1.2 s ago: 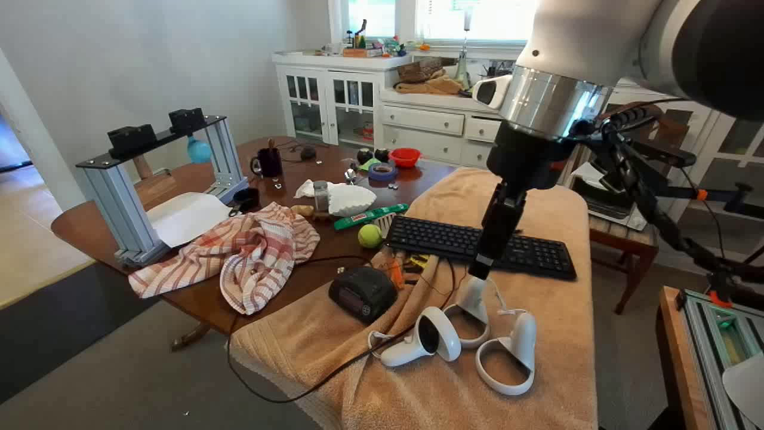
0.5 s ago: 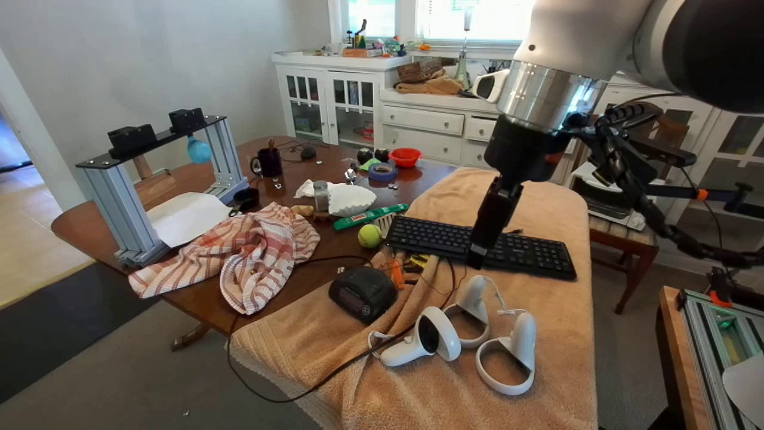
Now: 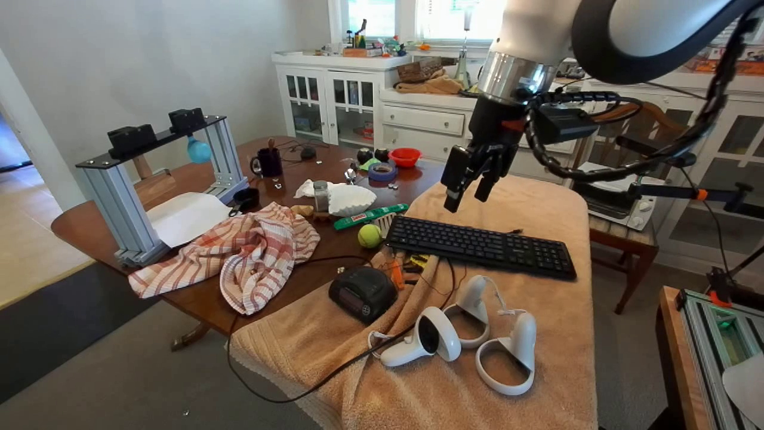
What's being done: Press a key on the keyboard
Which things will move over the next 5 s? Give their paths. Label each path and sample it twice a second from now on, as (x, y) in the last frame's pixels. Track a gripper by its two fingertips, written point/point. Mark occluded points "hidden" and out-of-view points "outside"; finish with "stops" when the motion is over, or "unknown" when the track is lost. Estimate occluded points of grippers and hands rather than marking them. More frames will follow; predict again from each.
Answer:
gripper: (479, 199)/(451, 209) (466, 206)/(453, 208) (449, 214)/(449, 214) (453, 211)/(452, 211) (452, 209)/(451, 209) (447, 214)/(447, 214) (447, 226)/(447, 226) (445, 228)/(444, 228) stops

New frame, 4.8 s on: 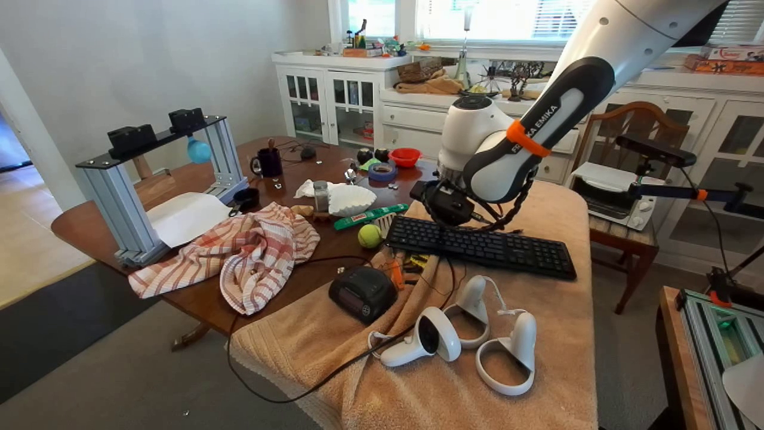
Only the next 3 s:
gripper: (442, 230)/(442, 230) (442, 230)/(441, 230) (442, 231)/(442, 231) (440, 228)/(440, 228) (440, 221)/(439, 221) (459, 211)/(452, 211) (484, 190)/(454, 194)

